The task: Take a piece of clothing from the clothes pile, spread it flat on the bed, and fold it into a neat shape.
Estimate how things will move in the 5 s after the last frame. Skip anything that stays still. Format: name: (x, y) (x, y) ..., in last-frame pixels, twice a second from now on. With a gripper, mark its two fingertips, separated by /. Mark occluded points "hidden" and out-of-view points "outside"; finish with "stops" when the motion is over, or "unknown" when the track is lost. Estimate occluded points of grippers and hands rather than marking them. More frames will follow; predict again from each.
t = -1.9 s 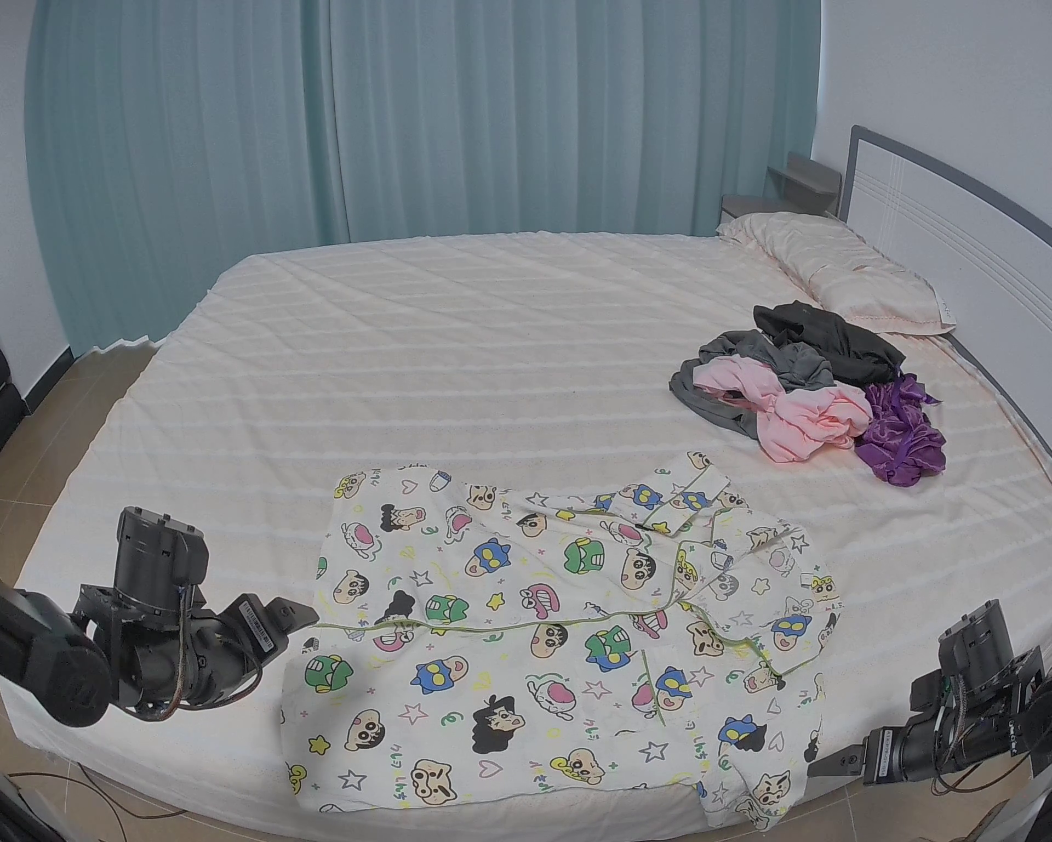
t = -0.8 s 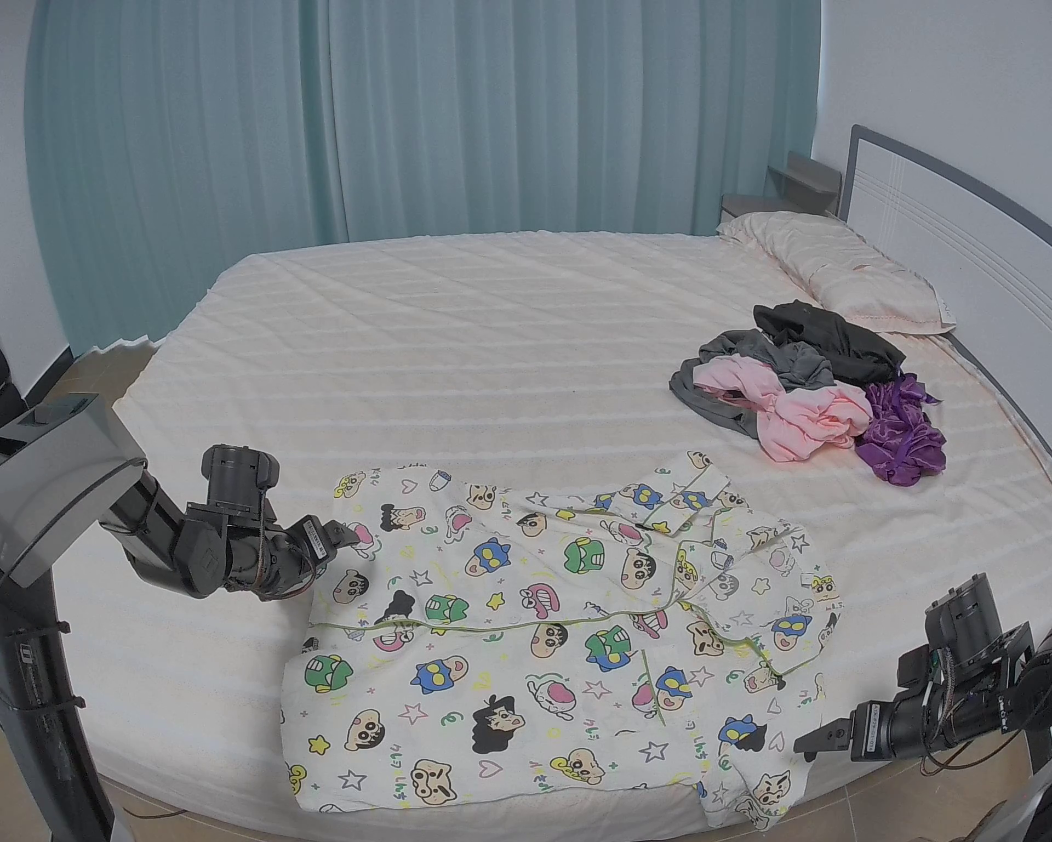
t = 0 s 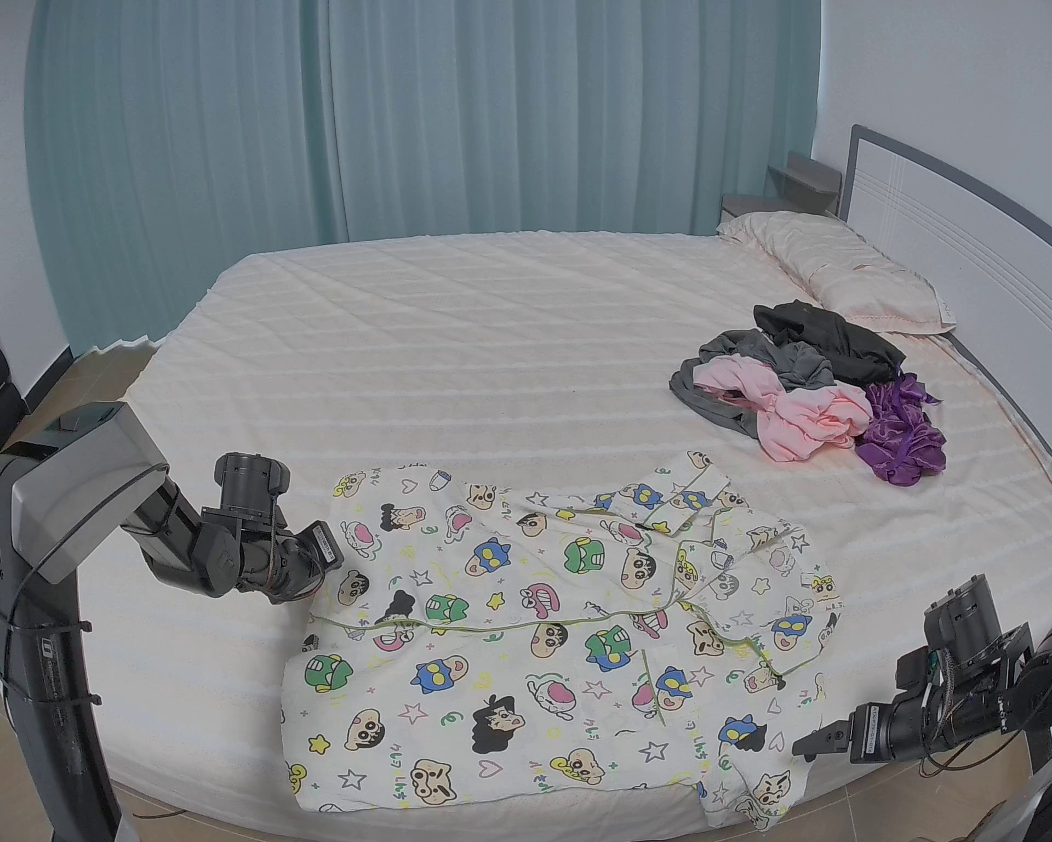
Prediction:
robot's left gripper: (332, 567)/(337, 563) (316, 531)/(319, 529) (295, 542)/(328, 516) (266, 595)/(315, 553) (287, 643)/(340, 603) (324, 641)/(327, 639) (367, 691)/(371, 690) (366, 660)/(370, 659) (309, 617)/(313, 615) (288, 601)/(292, 599) (264, 620)/(309, 592)

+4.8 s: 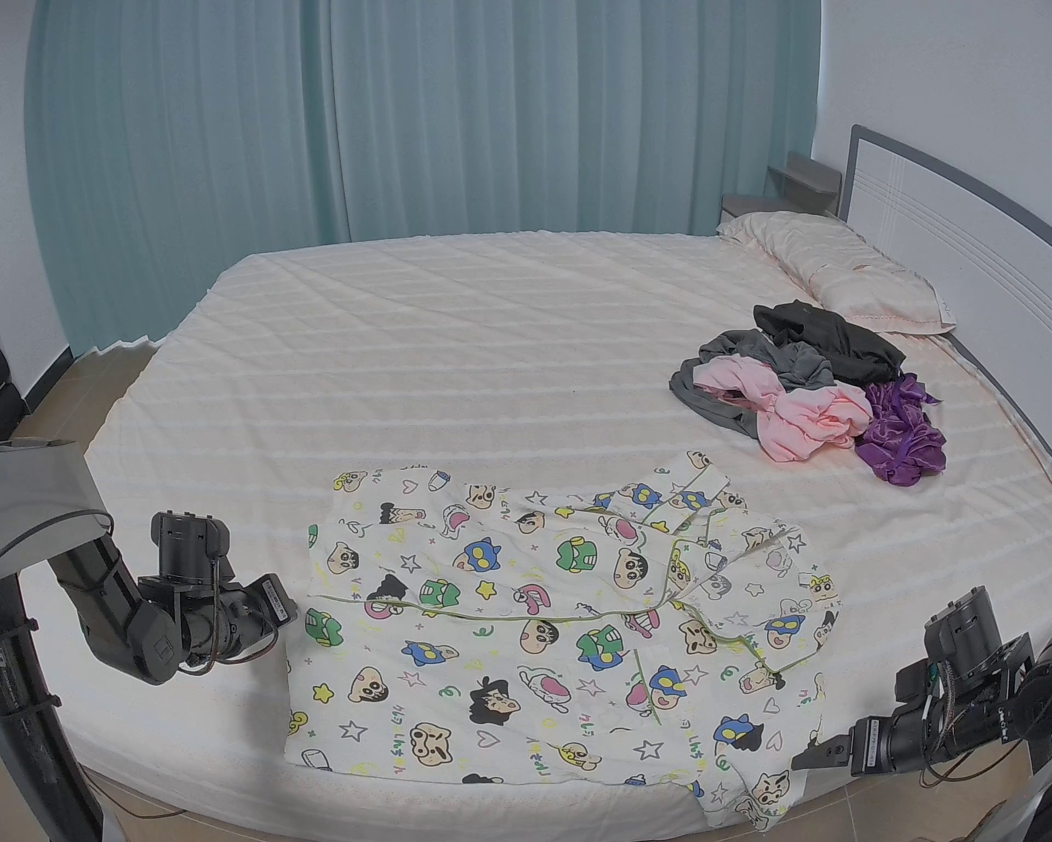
white cartoon-print pajama shirt: (552, 631) (552, 633) (553, 640) (553, 655) (554, 671) (554, 674) (555, 673) (557, 667) stops
robot's left gripper: (283, 611)/(292, 606) (250, 622)/(304, 587) (240, 616)/(288, 570) (238, 625)/(284, 574) (244, 639)/(291, 588) (248, 644)/(295, 593) (249, 645)/(296, 595) (248, 649)/(295, 599) stops
robot's right gripper: (795, 762)/(858, 763) (797, 673)/(855, 690) (733, 500)/(784, 560) (695, 460)/(740, 523) (674, 491)/(717, 549) (643, 500)/(688, 555) (630, 485)/(676, 537) (632, 386)/(668, 440) (633, 399)/(682, 434) (662, 426)/(712, 456) (691, 456)/(739, 486)

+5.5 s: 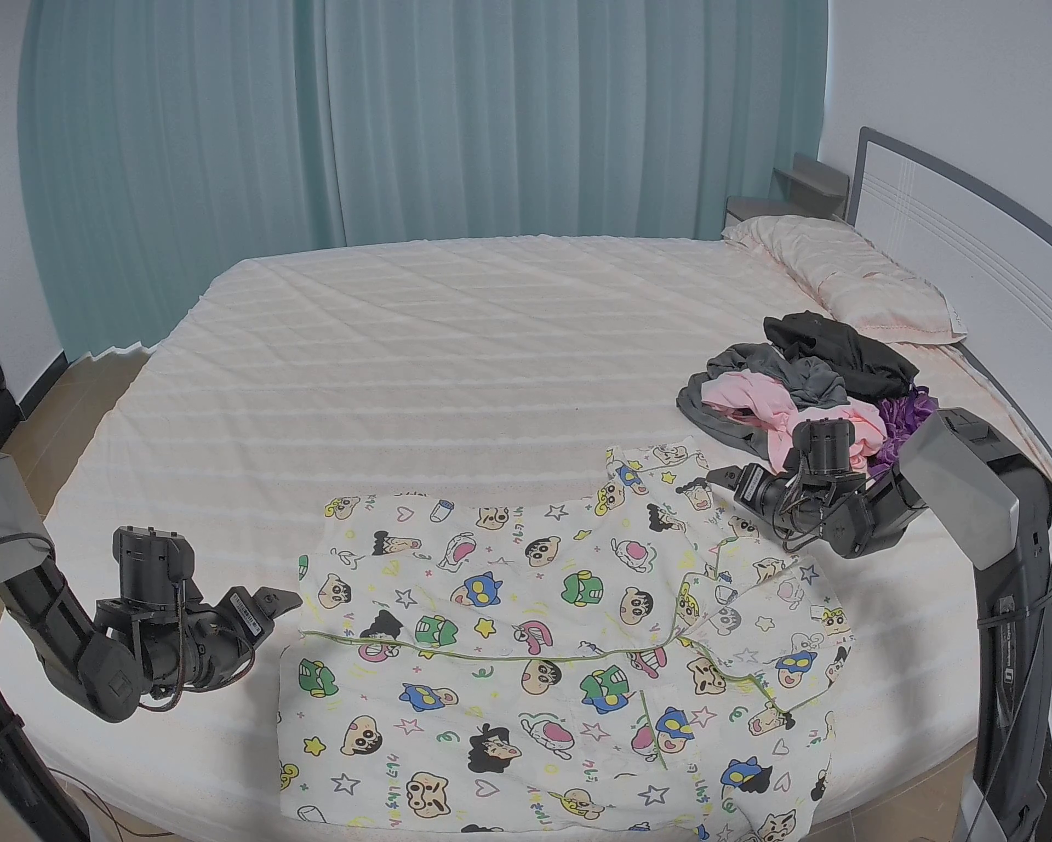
robot's left gripper: (251, 652)/(299, 602) (251, 653)/(299, 603) (252, 653)/(300, 603) (251, 650)/(299, 600) (257, 574)/(305, 523) (291, 503)/(336, 455) (313, 511)/(356, 468) (340, 498)/(350, 489) (330, 470)/(332, 467) (321, 471)/(326, 466) (292, 507)/(332, 463)
robot's right gripper: (711, 478)/(756, 509) (727, 511)/(739, 517) (753, 496)/(756, 498) (744, 478)/(788, 508) (763, 493)/(809, 525) (777, 514)/(821, 550) stops

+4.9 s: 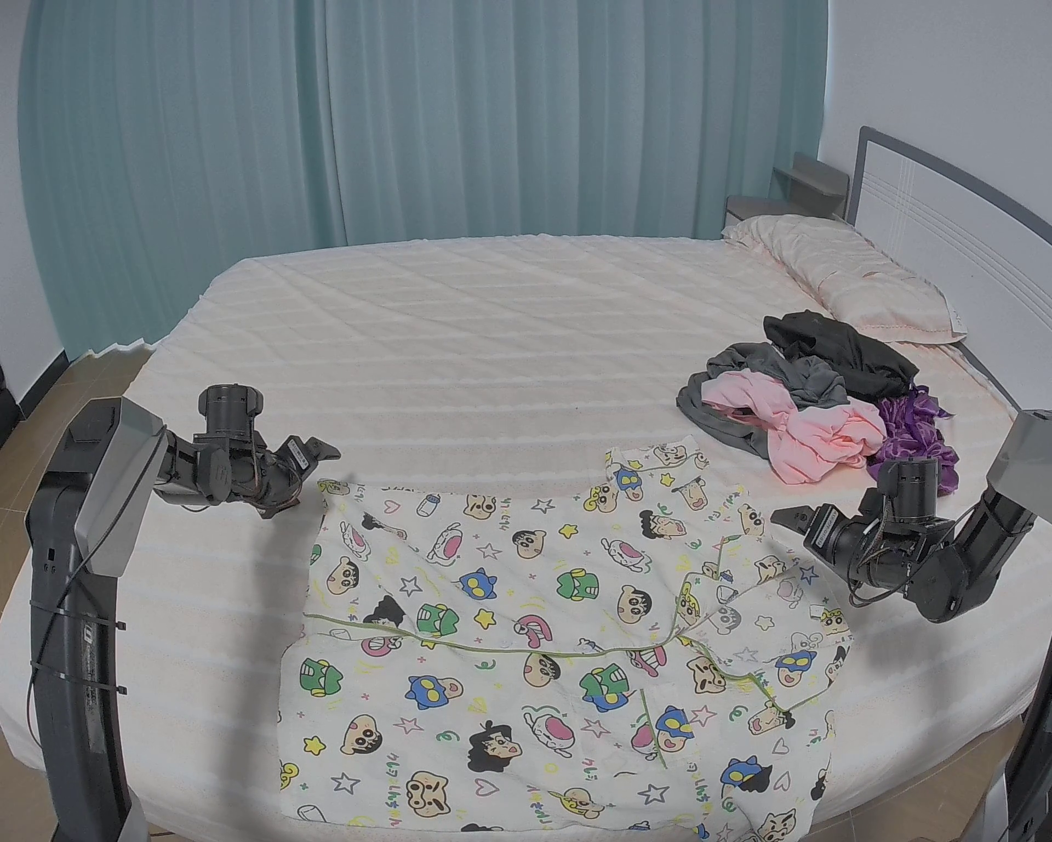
white cartoon-print pajama shirt: (557, 658) (557, 658) (557, 658) (557, 658) (557, 658) (555, 658) (554, 658) (554, 654) (554, 636) (555, 616) (556, 604)
robot's left gripper: (296, 501)/(335, 458) (289, 548)/(327, 503) (290, 599)/(331, 560) (299, 600)/(341, 562) (316, 602)/(326, 594) (304, 612)/(308, 609) (274, 632)/(321, 602) (252, 649)/(299, 614) (240, 712)/(287, 676) (263, 746)/(315, 708) (277, 751)/(335, 717)
robot's right gripper: (775, 517)/(819, 554) (779, 520)/(823, 557) (777, 519)/(821, 556) (777, 518)/(821, 555) (777, 518)/(821, 556) (778, 518)/(822, 555) (780, 516)/(824, 554) (797, 563)/(841, 600) (802, 601)/(843, 643) (800, 620)/(841, 662) (800, 628)/(841, 669)

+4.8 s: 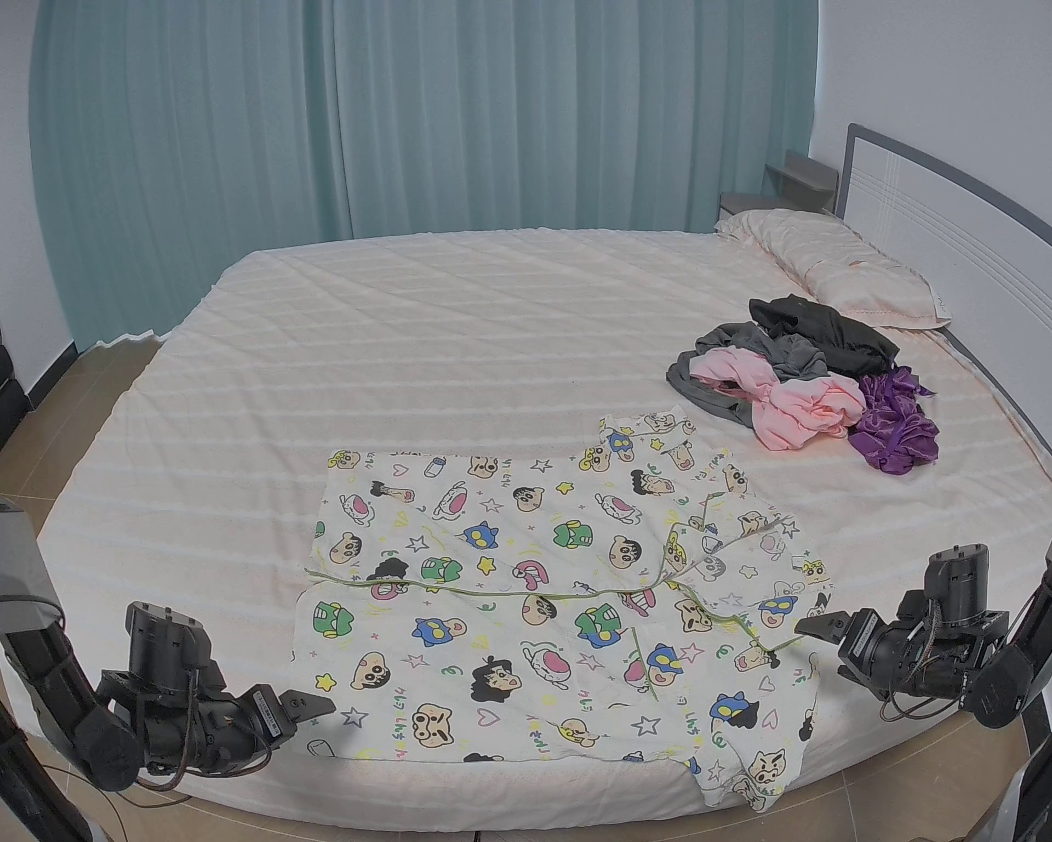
white cartoon-print pajama shirt: (556, 604) (556, 604) (556, 604) (556, 604) (556, 603) (558, 599) (559, 597) (559, 597) (558, 588) (556, 578) (558, 579)
robot's left gripper: (275, 743)/(331, 707) (280, 761)/(339, 727) (296, 756)/(351, 716) (308, 769)/(367, 731) (311, 753)/(346, 728) (314, 722)/(317, 719) (308, 704)/(311, 702) stops
robot's right gripper: (800, 625)/(841, 668) (801, 631)/(842, 672) (801, 632)/(842, 674) (800, 634)/(841, 675) (800, 634)/(841, 675) (787, 644)/(831, 682) (762, 664)/(816, 686) (766, 658)/(824, 675) (792, 627)/(795, 628) (771, 582)/(794, 592) (786, 585)/(838, 610)

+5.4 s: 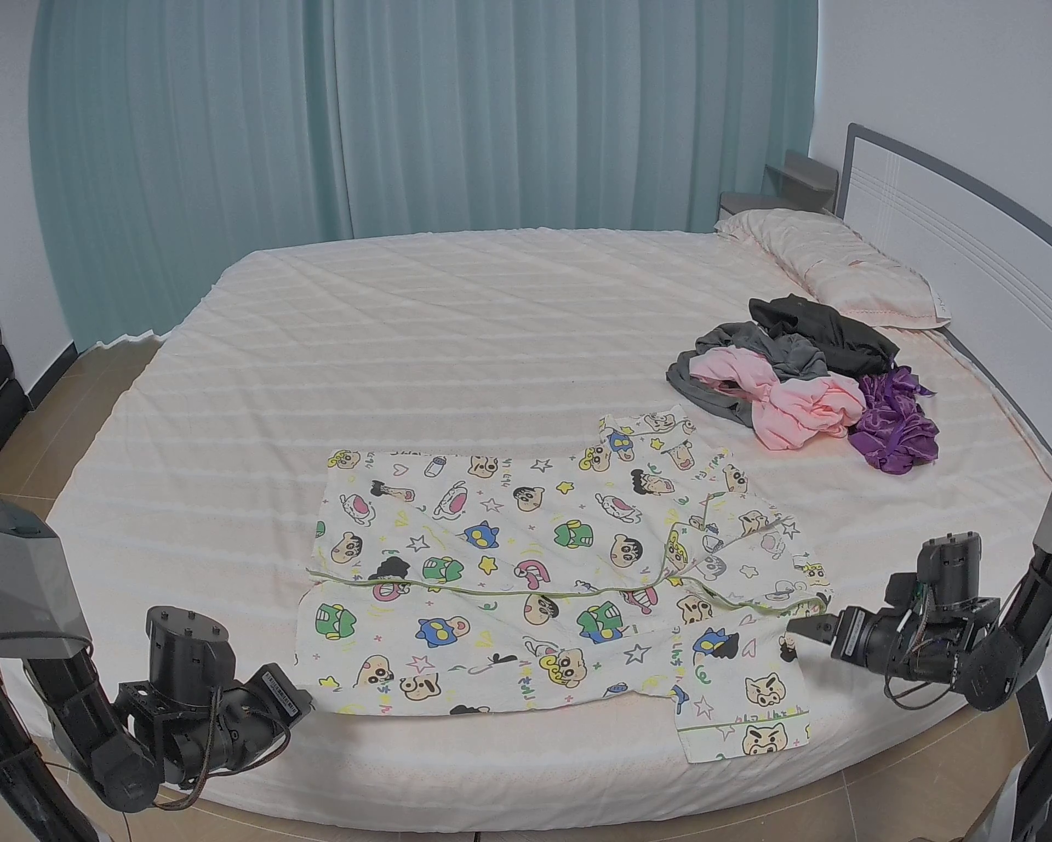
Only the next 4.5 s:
white cartoon-print pajama shirt: (559, 581) (559, 581) (559, 581) (563, 588) (565, 600) (557, 617) (553, 634) (552, 644) (559, 627) (562, 613)
robot's left gripper: (305, 699)/(307, 696) (305, 702)/(308, 700) (306, 702)/(309, 700) (306, 702)/(308, 700) (304, 721)/(307, 719) (290, 771)/(294, 770) (286, 795)/(291, 795) (272, 810)/(276, 810) (283, 742)/(287, 741) (293, 683)/(297, 681)
robot's right gripper: (792, 622)/(842, 642) (768, 709)/(820, 713) (760, 720)/(808, 722) (788, 741)/(791, 741) (814, 757)/(817, 757) (833, 770)/(836, 770) (843, 788)/(846, 786) (847, 790)/(850, 789) (845, 724)/(849, 723) (825, 665)/(828, 666)

